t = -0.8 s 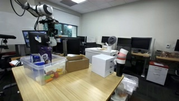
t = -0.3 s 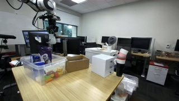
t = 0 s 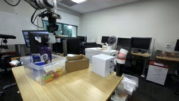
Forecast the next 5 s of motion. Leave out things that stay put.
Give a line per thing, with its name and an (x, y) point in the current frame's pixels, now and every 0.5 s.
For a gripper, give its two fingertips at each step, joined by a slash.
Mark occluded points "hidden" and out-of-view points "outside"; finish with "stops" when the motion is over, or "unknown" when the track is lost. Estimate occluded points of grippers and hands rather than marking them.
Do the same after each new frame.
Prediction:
white cup holding markers: (52, 38) (51, 36) (47, 36) (44, 37) (43, 41) (42, 45) (41, 50) (42, 56) (41, 72) stops
gripper: (55, 35)/(51, 35) (54, 33)/(50, 34) (49, 33)/(46, 33) (47, 33)/(44, 34) (45, 37)/(43, 38) (44, 42)/(43, 42) (44, 46)/(43, 46) (43, 49)/(42, 48) (40, 51)/(39, 50) (37, 53)/(37, 52) (35, 53)/(35, 51)

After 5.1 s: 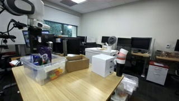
gripper: (35, 53)/(34, 51) (30, 56)/(29, 53) (32, 52)/(30, 50) (43, 46)/(38, 45) (47, 45)/(42, 44) (47, 43)/(43, 42) (45, 42)/(40, 41) (44, 39)/(39, 39) (44, 35)/(39, 35) (46, 34)/(40, 34) (46, 34)/(40, 34)

